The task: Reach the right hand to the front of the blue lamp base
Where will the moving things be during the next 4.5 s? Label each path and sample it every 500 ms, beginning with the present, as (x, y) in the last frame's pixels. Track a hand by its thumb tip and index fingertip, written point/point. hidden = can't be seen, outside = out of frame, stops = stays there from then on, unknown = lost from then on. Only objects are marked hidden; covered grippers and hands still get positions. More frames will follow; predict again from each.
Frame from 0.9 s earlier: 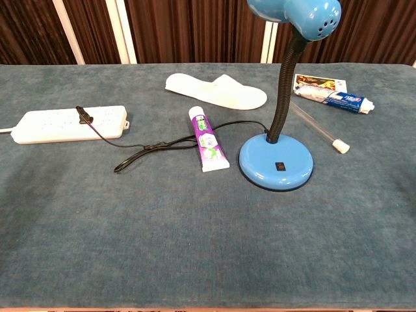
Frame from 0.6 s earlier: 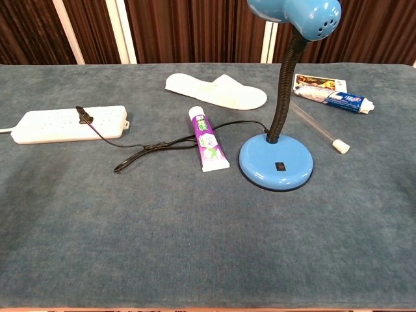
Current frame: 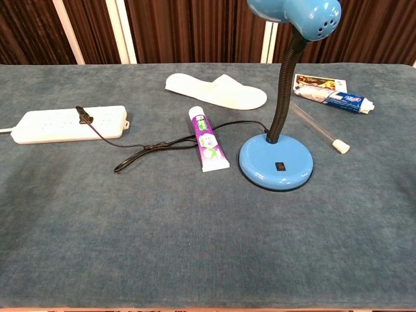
right robot hand: outside outside (377, 198)/(346, 127) (332, 210)/(305, 149) (306, 217)/(281, 162) (306, 217)/(281, 162) (304, 222)/(277, 165) (305, 227)/(277, 167) (317, 217)/(291, 156) (373, 186)/(348, 118)

